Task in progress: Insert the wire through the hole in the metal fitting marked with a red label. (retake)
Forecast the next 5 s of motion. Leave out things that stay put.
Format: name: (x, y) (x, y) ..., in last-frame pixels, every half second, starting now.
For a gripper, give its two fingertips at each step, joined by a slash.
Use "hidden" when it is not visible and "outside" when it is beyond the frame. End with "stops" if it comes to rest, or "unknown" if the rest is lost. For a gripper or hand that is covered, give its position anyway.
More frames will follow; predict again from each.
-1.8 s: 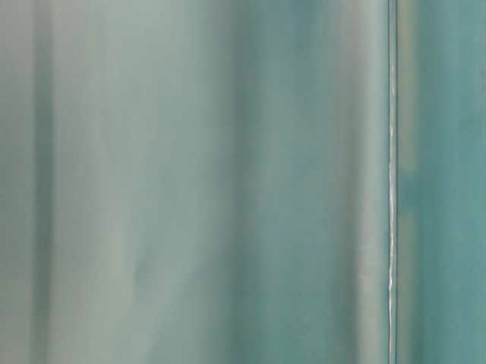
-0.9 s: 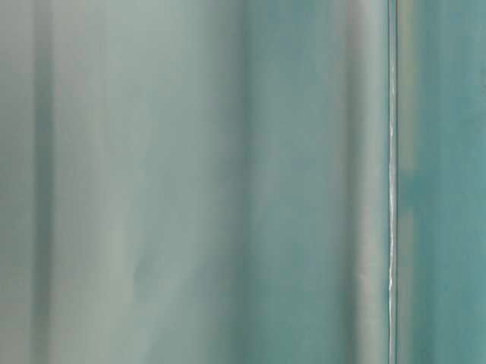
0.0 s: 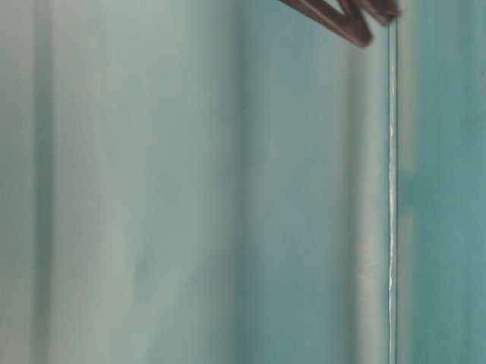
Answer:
thin white wire: hidden hidden hidden hidden hidden hidden hidden hidden (482, 38) (455, 70) (448, 82)
left gripper: (367, 42)/(393, 20) (435, 59)/(470, 39) (480, 57)/(484, 38) (484, 66)/(484, 47) (484, 74)/(484, 57) (484, 74)/(484, 64) (484, 73)/(484, 68) (484, 80)/(484, 75) (484, 94)/(484, 89) (450, 93)/(455, 86) (440, 85)/(448, 78)

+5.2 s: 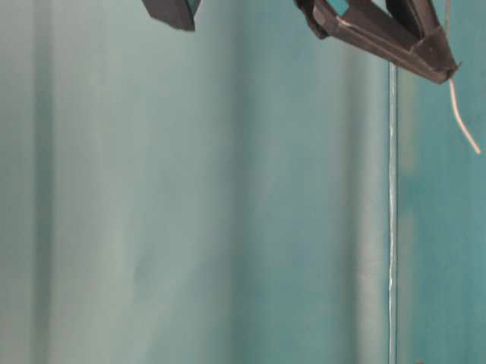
left gripper: (446, 80)/(453, 73) (446, 55)/(455, 49) (479, 48)/(480, 42) outside outside outside outside outside outside outside outside
right gripper: (419, 362)/(428, 362) (453, 341)/(465, 345) (478, 335)/(482, 340) outside outside outside outside outside outside outside outside

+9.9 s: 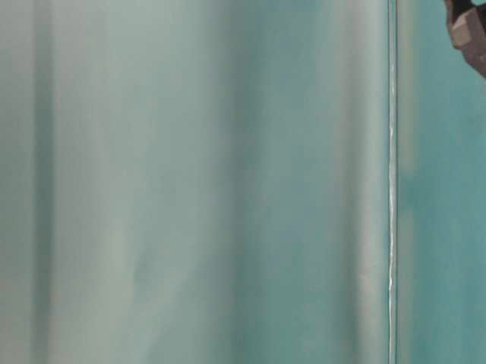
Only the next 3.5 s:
left gripper: outside outside outside outside outside (479, 109)/(484, 101) (444, 100)/(482, 92) (429, 96)/(465, 89)

